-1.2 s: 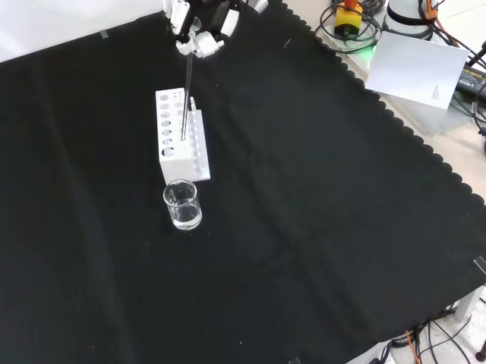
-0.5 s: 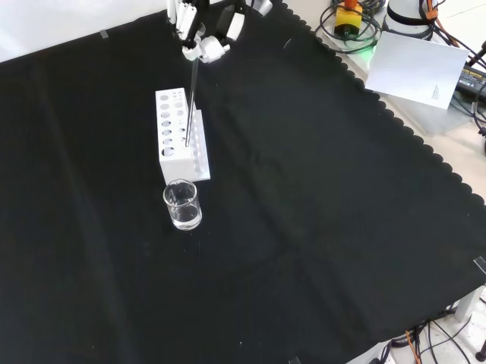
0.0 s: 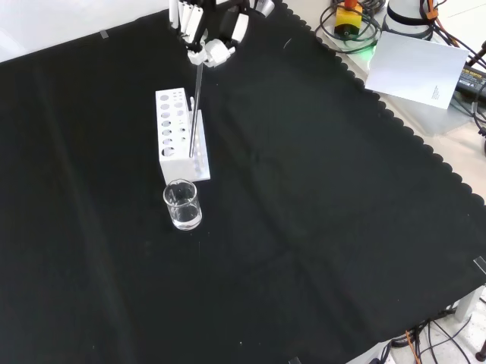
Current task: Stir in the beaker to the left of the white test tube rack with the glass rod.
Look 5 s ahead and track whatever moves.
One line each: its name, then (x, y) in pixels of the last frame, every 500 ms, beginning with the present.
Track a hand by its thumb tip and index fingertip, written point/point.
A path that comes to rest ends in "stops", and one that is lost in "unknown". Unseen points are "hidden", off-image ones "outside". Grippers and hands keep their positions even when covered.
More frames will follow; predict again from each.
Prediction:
glass stirring rod: (196, 108) (194, 117) (191, 128) (188, 138) (185, 147) (181, 157) (179, 167) (176, 171) (175, 170) (183, 180) (177, 176)
white five-fingered robot hand: (207, 59)/(197, 58) (204, 67)/(194, 67) (199, 79)/(190, 80) (195, 91)/(185, 92) (189, 101)/(180, 103) (185, 112)/(175, 115) (181, 124)/(171, 128) (176, 130)/(167, 134) (176, 129)/(167, 133) (185, 139)/(175, 143) (177, 136)/(168, 140)

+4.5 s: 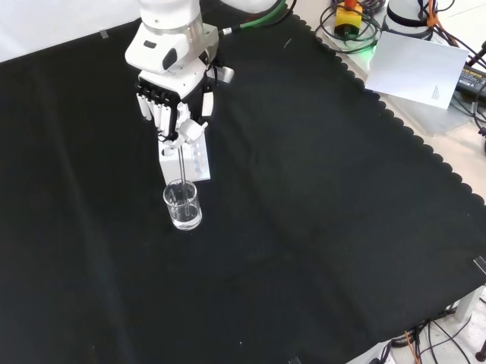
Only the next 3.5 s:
glass stirring rod: (183, 180) (177, 176) (170, 172) (178, 179) (173, 183) (173, 185) (176, 185) (178, 186)
white five-fingered robot hand: (185, 139)/(175, 143) (177, 136)/(168, 140) (169, 133)/(160, 137) (178, 139)/(169, 144) (173, 145)/(164, 150) (173, 147)/(164, 151) (176, 147)/(167, 152) (179, 147)/(170, 152)

